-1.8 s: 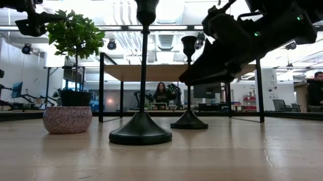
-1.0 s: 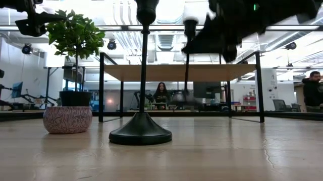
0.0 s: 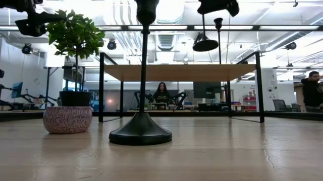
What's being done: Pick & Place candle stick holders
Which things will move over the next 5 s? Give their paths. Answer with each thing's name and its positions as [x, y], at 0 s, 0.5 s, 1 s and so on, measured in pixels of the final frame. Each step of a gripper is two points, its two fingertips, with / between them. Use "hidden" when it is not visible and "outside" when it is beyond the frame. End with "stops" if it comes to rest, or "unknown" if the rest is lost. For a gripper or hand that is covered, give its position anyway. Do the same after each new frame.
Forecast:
short black candlestick holder: [204, 21] [206, 34] [208, 39] [206, 42] [206, 44] stops
right gripper: [198, 11]/[201, 13] [203, 26]/[205, 28] [203, 31]/[206, 34] [202, 35]/[204, 37] [201, 37]/[204, 39] [201, 38]/[204, 40] [201, 39]/[204, 41] [201, 39]/[204, 41] [202, 40]/[208, 44] [209, 37]/[215, 41] [233, 14]/[235, 20]

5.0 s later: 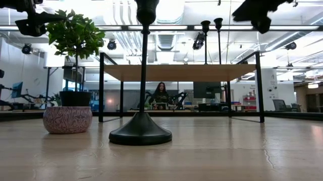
tall black candlestick holder: [143, 70] [143, 70] [143, 70] [143, 70] [143, 70] [143, 70] [143, 70] [143, 70] [143, 70] [143, 70] [151, 63]
right gripper: [233, 14]/[235, 20] [258, 15]/[270, 23] [266, 7]/[279, 16] [269, 9]/[281, 18] [261, 6]/[274, 16] [231, 17]/[242, 29] [195, 33]/[203, 45] [158, 48]/[165, 61] [153, 47]/[158, 59] [140, 49]/[146, 61] [139, 48]/[146, 56]

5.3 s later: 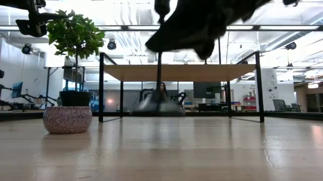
tall black candlestick holder: [159, 55] [207, 22] [229, 16] [230, 25] [229, 33] [228, 38] [227, 40] stops
right gripper: [146, 45]/[152, 50] [198, 14]/[201, 18] [221, 11]/[224, 14] [222, 23]/[225, 25] [221, 30]/[224, 33] [220, 36]/[223, 38] [220, 39]/[223, 41] [220, 41]/[224, 43] [225, 38]/[230, 42] [237, 29]/[241, 36] [252, 11]/[255, 25]

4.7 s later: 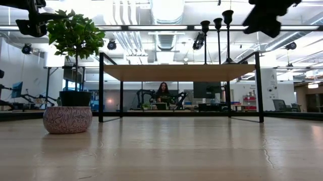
right gripper: [243, 25]/[245, 32] [257, 2]/[262, 20] [264, 3]/[276, 12] [271, 2]/[281, 13] [262, 13]/[271, 27] [263, 30]/[271, 45] [264, 46]/[272, 62] [268, 48]/[275, 65] [272, 53]/[280, 71] [274, 59]/[283, 77] [274, 60]/[283, 78]

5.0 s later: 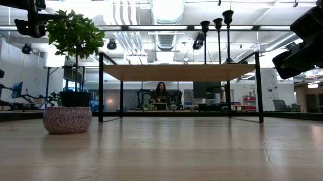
left gripper: [67, 17]/[62, 24] [66, 18]/[62, 25] [66, 10]/[56, 24] [67, 12]/[55, 22] [69, 11]/[54, 19] [59, 2]/[46, 10] [65, 4]/[52, 17] [64, 19]/[51, 29] [62, 34]/[51, 40] [66, 46]/[54, 48] [71, 59]/[58, 55]

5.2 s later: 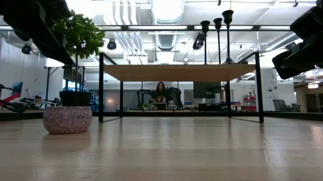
left gripper: [74, 63]/[60, 58] [72, 78]/[66, 76] [70, 92]/[72, 93] [70, 101]/[76, 102] [72, 99]/[77, 100] [75, 98]/[78, 97] [73, 102]/[77, 101] [66, 110]/[73, 108] [65, 112]/[73, 110] [63, 115]/[72, 112] [62, 117]/[72, 114]

